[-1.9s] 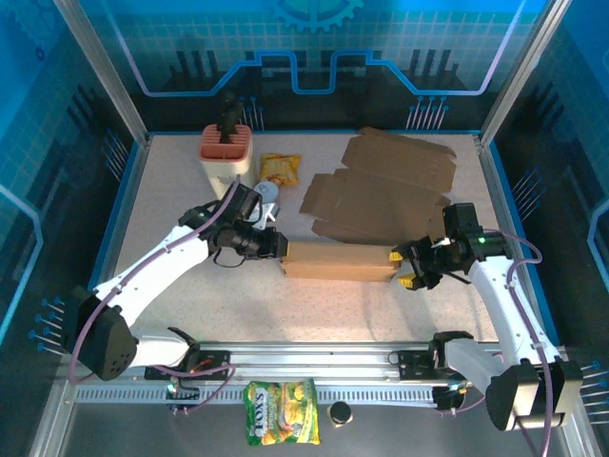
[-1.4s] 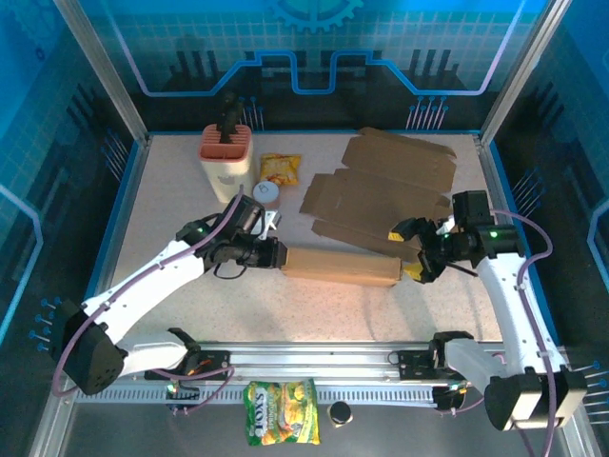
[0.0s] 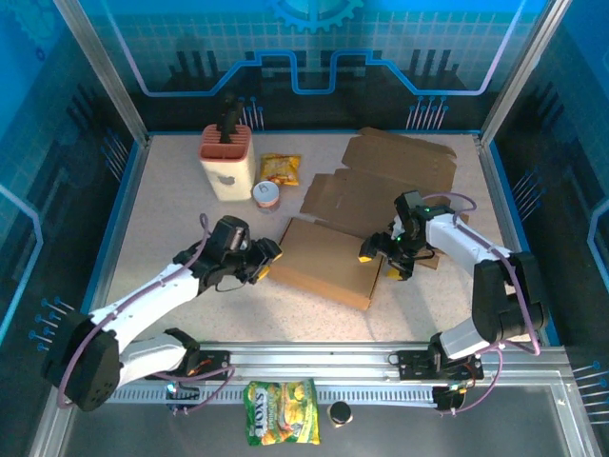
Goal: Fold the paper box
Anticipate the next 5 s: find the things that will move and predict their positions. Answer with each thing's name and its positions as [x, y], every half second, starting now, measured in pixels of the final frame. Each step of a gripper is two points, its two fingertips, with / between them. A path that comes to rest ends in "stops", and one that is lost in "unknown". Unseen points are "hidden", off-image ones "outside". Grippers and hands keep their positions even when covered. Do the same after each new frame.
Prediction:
closed brown cardboard box: [326, 263] [326, 263] [329, 257] [282, 253] [235, 250] [198, 247] stops
brown cardboard box blank with flaps: [385, 197] [385, 197] [389, 196] [388, 197] [386, 197] [385, 198] [385, 198] [385, 198] [385, 198] [390, 193] [385, 184]
robot's left gripper: [268, 268]/[280, 255] [270, 274]/[280, 261] [277, 259]/[280, 255] [242, 274]/[251, 258] [220, 282]/[233, 268] [228, 269]/[244, 256] [288, 226]/[304, 216] [313, 221]/[324, 212] [312, 215]/[319, 208] [319, 200]/[319, 200] [319, 190]/[319, 190]
robot's right gripper: [363, 261]/[386, 275] [361, 261]/[384, 273] [361, 262]/[381, 271] [326, 268]/[344, 273] [248, 247]/[268, 255] [268, 218]/[296, 227] [379, 196]/[403, 210] [395, 195]/[413, 211] [398, 201]/[416, 218] [378, 242]/[390, 267] [379, 222]/[384, 251]

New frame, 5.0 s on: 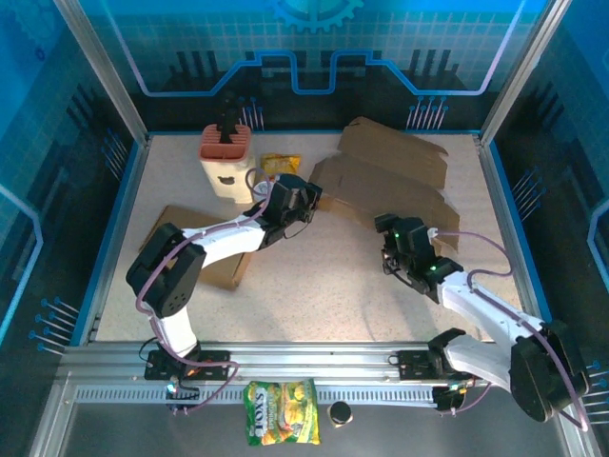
brown cardboard box blank with flaps: [385, 184] [388, 182] [391, 181] [403, 181] [398, 213] [401, 188] [417, 177] [395, 214] [374, 227] [372, 227] [380, 229]
robot's left gripper: [319, 191]/[319, 190] [316, 196]/[316, 196] [316, 204]/[318, 196] [284, 200]/[296, 188] [261, 205]/[279, 201] [264, 222]/[282, 219] [255, 209]/[273, 205] [259, 204]/[276, 198] [302, 179]/[320, 171] [318, 178]/[331, 170] [291, 200]/[304, 192]
robot's right gripper: [379, 222]/[384, 251] [383, 218]/[383, 235] [392, 211]/[392, 212] [422, 165]/[423, 166] [408, 182]/[408, 183] [390, 156]/[391, 157] [450, 144]/[450, 145] [381, 162]/[381, 163] [373, 167]/[373, 168] [373, 166]/[373, 167] [384, 173]/[384, 174]

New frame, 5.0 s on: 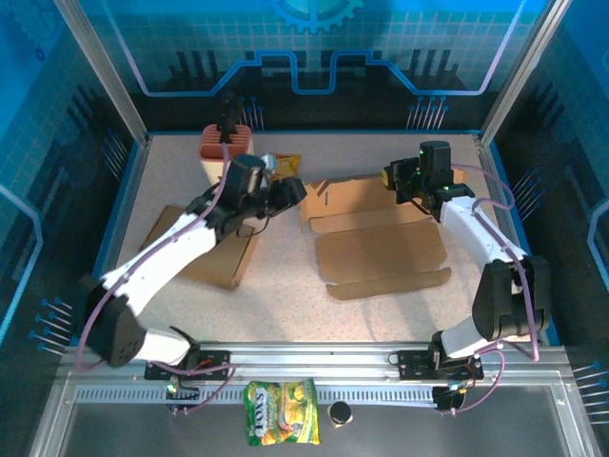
brown cardboard box blank with flaps: [380, 229] [388, 228] [377, 238] [377, 245] [381, 246] [383, 246] [382, 246] [382, 248] [382, 252] [378, 252] [375, 250]
robot's left gripper: [292, 199]/[305, 192] [277, 218]/[287, 212] [271, 219]/[284, 216] [282, 229]/[294, 229] [290, 244]/[302, 248] [297, 238]/[309, 244] [307, 241]/[318, 251] [314, 244]/[323, 252] [316, 235]/[327, 243] [317, 227]/[328, 233] [321, 223]/[322, 224]
robot's right gripper: [384, 174]/[384, 174] [395, 168]/[395, 169] [374, 181]/[374, 182] [370, 192]/[370, 193] [370, 192]/[370, 193] [370, 192]/[370, 192] [369, 189]/[369, 190] [370, 195]/[370, 196] [370, 196]/[370, 197] [371, 199]/[371, 200] [377, 198]/[377, 198]

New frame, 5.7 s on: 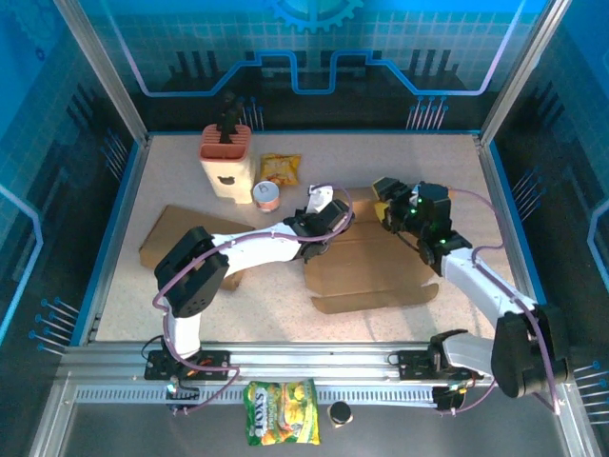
brown cardboard box blank with flaps: [371, 248] [356, 246] [347, 251] [347, 248] [345, 242] [337, 243] [321, 246] stops
robot's left gripper: [311, 211]/[312, 211] [290, 212]/[291, 212] [287, 216]/[288, 217] [288, 213]/[290, 213] [286, 206]/[287, 206] [285, 206]/[287, 206] [265, 209]/[267, 209] stops
robot's right gripper: [374, 185]/[377, 204] [421, 174]/[428, 195] [409, 199]/[418, 218] [425, 213]/[433, 229] [429, 189]/[438, 199] [418, 191]/[426, 199] [410, 196]/[419, 203] [386, 204]/[394, 211] [382, 203]/[385, 208] [377, 203]/[381, 208] [380, 197]/[390, 201]

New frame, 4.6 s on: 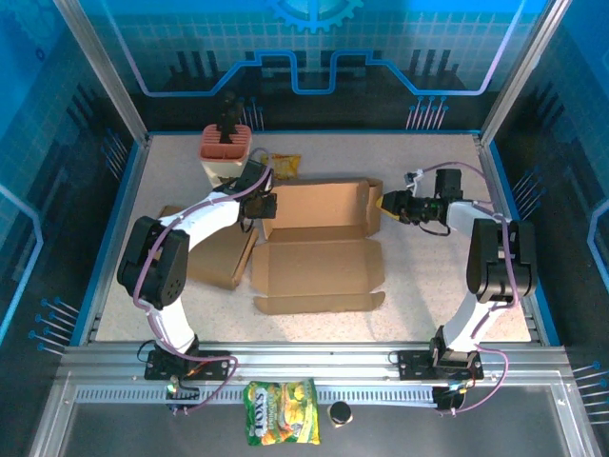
brown cardboard box blank with flaps: [319, 245] [320, 244] [321, 244] [321, 244] [324, 244] [329, 244] [339, 244] [353, 246] [352, 244] [350, 235] [351, 226]
robot's left gripper: [265, 207]/[266, 207] [266, 207]/[267, 207] [267, 207]/[268, 207] [267, 207]/[268, 207] [269, 207]/[271, 207] [274, 207]/[276, 208] [284, 210]/[285, 210] [299, 208]/[306, 208] [299, 206]/[316, 209] [312, 190]/[336, 188] [303, 185]/[327, 182]
robot's right gripper: [377, 204]/[382, 209] [379, 195]/[391, 199] [368, 196]/[376, 198] [361, 200]/[371, 199] [362, 204]/[370, 203] [371, 203]/[378, 202] [384, 203]/[385, 203] [402, 207]/[403, 207] [403, 209]/[404, 209] [411, 212]/[412, 212] [419, 221]/[420, 221]

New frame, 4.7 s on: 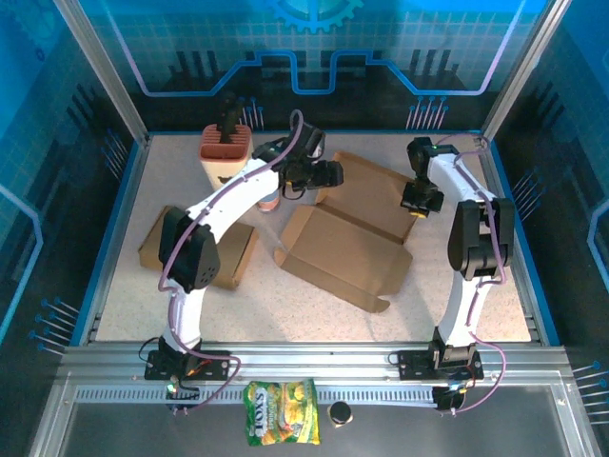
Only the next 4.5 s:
brown cardboard box blank with flaps: [349, 230] [352, 224] [349, 220] [348, 211] [350, 201] [352, 201] [354, 208] [356, 215] [357, 216] [350, 222]
robot's left gripper: [312, 184]/[337, 180] [289, 206]/[314, 202] [292, 248]/[313, 238] [304, 236]/[305, 236] [310, 200]/[310, 200] [299, 182]/[299, 182] [321, 181]/[321, 181] [327, 178]/[327, 179] [330, 176]/[330, 176] [326, 164]/[339, 189]
robot's right gripper: [418, 215]/[419, 216] [420, 231]/[421, 231] [410, 238]/[411, 239] [408, 241]/[409, 242] [389, 222]/[403, 240] [375, 184]/[388, 199] [377, 124]/[381, 149] [392, 148]/[397, 171] [380, 152]/[386, 174] [376, 171]/[377, 172]

